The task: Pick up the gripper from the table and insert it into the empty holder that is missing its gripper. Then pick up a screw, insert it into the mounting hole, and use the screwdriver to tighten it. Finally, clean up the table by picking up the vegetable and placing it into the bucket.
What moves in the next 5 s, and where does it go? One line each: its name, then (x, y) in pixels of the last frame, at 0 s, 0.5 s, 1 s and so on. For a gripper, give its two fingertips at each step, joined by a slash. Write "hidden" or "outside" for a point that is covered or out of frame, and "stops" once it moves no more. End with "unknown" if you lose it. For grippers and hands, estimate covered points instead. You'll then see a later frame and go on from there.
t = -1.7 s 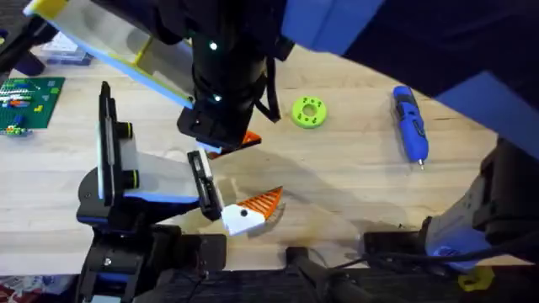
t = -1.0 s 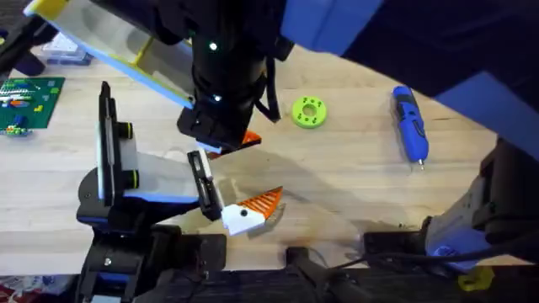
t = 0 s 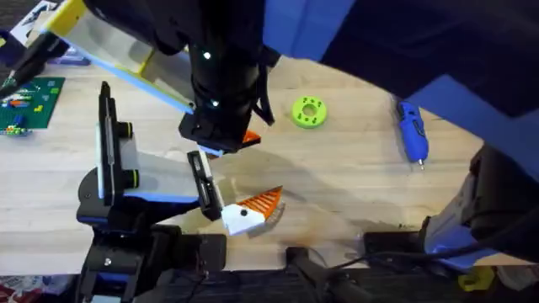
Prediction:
robot's right gripper: (224, 141)/(224, 141) (221, 140)/(221, 140) (221, 140)/(221, 140) (221, 140)/(221, 140) (216, 142)/(219, 135) (214, 150)/(235, 103) (215, 151)/(235, 102) (239, 122)/(266, 73) (266, 144)/(286, 94) (271, 150)/(292, 101) (279, 136)/(303, 91)

